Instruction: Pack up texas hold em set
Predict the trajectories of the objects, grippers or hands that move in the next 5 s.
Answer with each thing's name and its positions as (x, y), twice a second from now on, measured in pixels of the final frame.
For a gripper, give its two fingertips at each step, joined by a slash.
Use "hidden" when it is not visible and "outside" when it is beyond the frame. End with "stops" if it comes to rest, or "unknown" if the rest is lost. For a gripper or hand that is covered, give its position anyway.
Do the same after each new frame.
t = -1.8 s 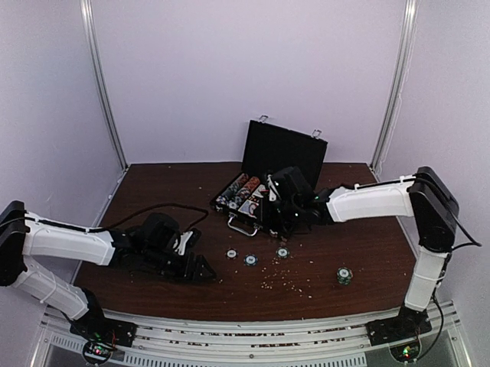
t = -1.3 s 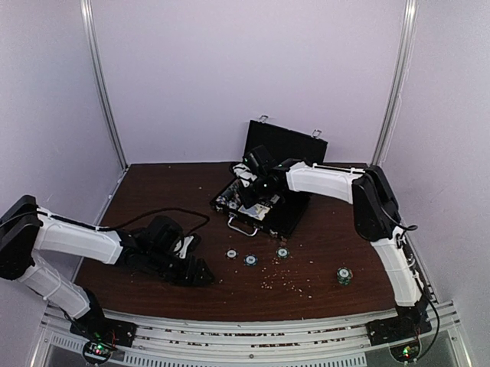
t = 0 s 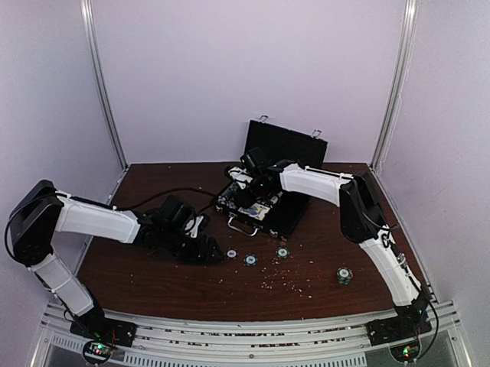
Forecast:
brown and white poker chip: (231, 254) (231, 254) (237, 262) (244, 276) (253, 297) (259, 309) (265, 314) (268, 318) (269, 318) (268, 314) (271, 275)
robot's left gripper: (206, 260)/(223, 258) (224, 246)/(236, 246) (230, 248)/(238, 249) (243, 266)/(250, 268) (252, 293)/(257, 294) (256, 302)/(261, 303) (263, 308)/(268, 309) (264, 311)/(270, 313) (264, 313)/(269, 314) (263, 311)/(268, 313) (257, 309)/(265, 311)
robot's right gripper: (238, 202)/(244, 197) (254, 178)/(263, 175) (262, 200)/(271, 198) (267, 223)/(275, 223) (278, 261)/(286, 265) (272, 300)/(281, 308) (268, 316)/(277, 325) (269, 318)/(277, 326) (267, 320)/(271, 325) (269, 319)/(269, 320) (270, 298)/(270, 298)

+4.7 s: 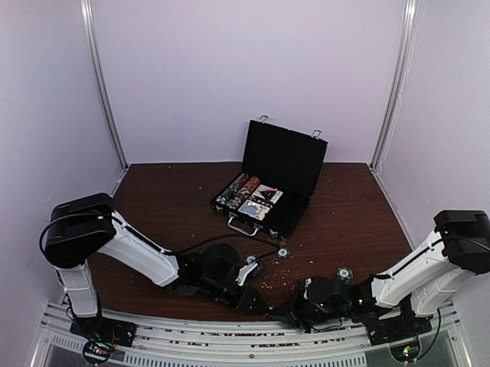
brown and white poker chip: (270, 310) (272, 250) hidden hidden hidden hidden (238, 199) stops
blue poker chip: (251, 260) (251, 260) (251, 260) (251, 260) (251, 260) (251, 260) (251, 260) (253, 261) (264, 283) (270, 301) (271, 310)
robot's left gripper: (263, 311)/(268, 312) (236, 286)/(249, 287) (203, 275)/(219, 273) (201, 276)/(217, 274) (202, 275)/(218, 274) (210, 263)/(228, 264) (234, 253)/(250, 255) (250, 253)/(260, 255) (266, 274)/(273, 277) (273, 294)/(280, 296) (268, 303)/(275, 306)
robot's right gripper: (270, 313)/(270, 313) (274, 263)/(274, 263) (253, 202)/(253, 202) (238, 196)/(239, 196) (243, 198)/(244, 198) (243, 199)/(248, 196) (247, 194)/(256, 190) (266, 213)/(275, 211) (291, 246)/(299, 248) (287, 296)/(296, 303) (275, 313)/(283, 321)

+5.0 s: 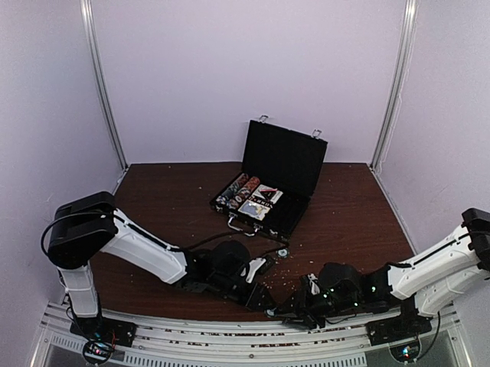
blue poker chip: (271, 311) (274, 313) (276, 314) (277, 315) hidden (284, 309) (291, 287) (267, 222) hidden hidden hidden
robot's left gripper: (268, 304)/(275, 306) (270, 306)/(276, 309) (274, 304)/(280, 307) (273, 308)/(279, 311) (274, 312)/(280, 314) (274, 315)/(280, 318) (266, 313)/(273, 316) (213, 274)/(229, 273) (206, 271)/(221, 269) (204, 269)/(219, 266) (207, 266)/(222, 263)
robot's right gripper: (275, 313)/(283, 321) (283, 319)/(291, 326) (279, 318)/(286, 325) (276, 317)/(282, 325) (278, 317)/(283, 324) (281, 321)/(282, 323) (291, 296)/(291, 296) (278, 218)/(278, 218) (237, 194)/(238, 194) (244, 199)/(244, 199) (244, 199)/(244, 199)

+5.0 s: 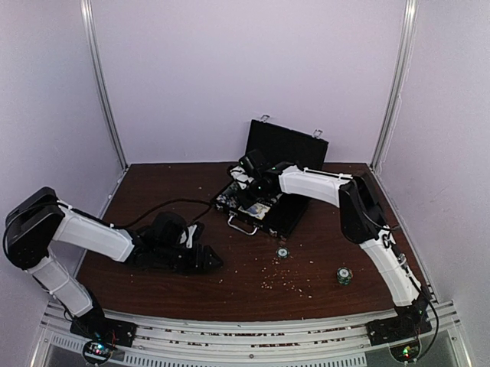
green poker chip: (283, 252) (283, 252) (283, 252) (283, 252) (283, 252) (283, 252) hidden hidden hidden hidden (263, 258)
robot's left gripper: (207, 266)/(222, 263) (208, 266)/(222, 262) (207, 266)/(222, 263) (205, 267)/(220, 263) (198, 266)/(214, 263) (191, 267)/(208, 264) (189, 269)/(207, 265) (189, 269)/(208, 265) (188, 270)/(207, 266) stops
robot's right gripper: (244, 199)/(244, 199) (240, 202)/(240, 202) (237, 204)/(239, 202) (240, 199)/(245, 196) (262, 198)/(272, 196) (276, 242)/(289, 240) (276, 252)/(291, 248) (274, 253)/(288, 250) (254, 270)/(266, 265) (255, 270)/(268, 266) (261, 248)/(270, 247)

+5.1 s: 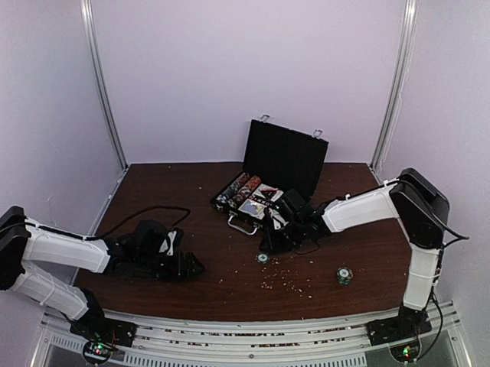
green poker chip: (263, 258) (259, 267) (261, 290) (264, 296) (267, 295) (271, 305) (277, 314) (277, 314) (277, 314) (277, 318) (276, 318)
robot's left gripper: (186, 272)/(204, 269) (187, 272)/(205, 269) (191, 271)/(209, 267) (213, 277)/(230, 276) (261, 278)/(273, 280) (270, 299)/(276, 301) (275, 307)/(280, 310) (279, 303)/(285, 306) (278, 302)/(285, 305) (276, 309)/(281, 312) (275, 309)/(281, 312)
robot's right gripper: (260, 249)/(266, 249) (254, 260)/(257, 260) (250, 287)/(253, 287) (252, 299)/(259, 300) (269, 294)/(278, 296) (285, 306)/(293, 309) (288, 321)/(297, 327) (283, 320)/(291, 327) (281, 319)/(288, 326) (278, 318)/(285, 326) (274, 320)/(279, 325)

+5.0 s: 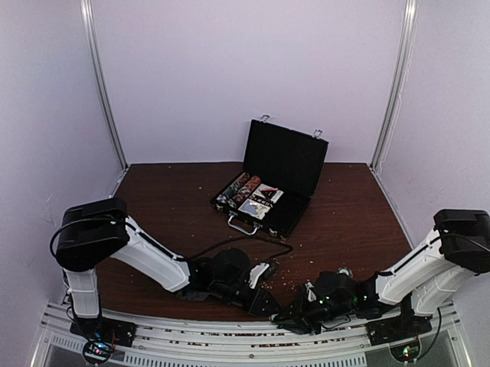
green poker chip: (276, 318) (274, 327) (273, 336) (273, 336) (273, 336) (272, 336) (272, 336) (272, 336) (272, 336) (268, 336) (265, 336)
robot's left gripper: (275, 310)/(281, 312) (276, 320)/(281, 323) (272, 323)/(278, 326) (257, 309)/(266, 312) (254, 309)/(264, 313) (251, 310)/(262, 313) (250, 311)/(261, 314) (248, 316)/(259, 319) (247, 323)/(257, 325) (245, 323)/(255, 326) (242, 319)/(253, 321)
robot's right gripper: (274, 320)/(279, 325) (277, 321)/(280, 324) (272, 313)/(274, 316) (273, 320)/(278, 321) (271, 329)/(275, 327) (272, 335)/(277, 329) (273, 342)/(279, 331) (273, 344)/(278, 330) (271, 346)/(276, 332) (267, 339)/(270, 331) (259, 338)/(262, 331)

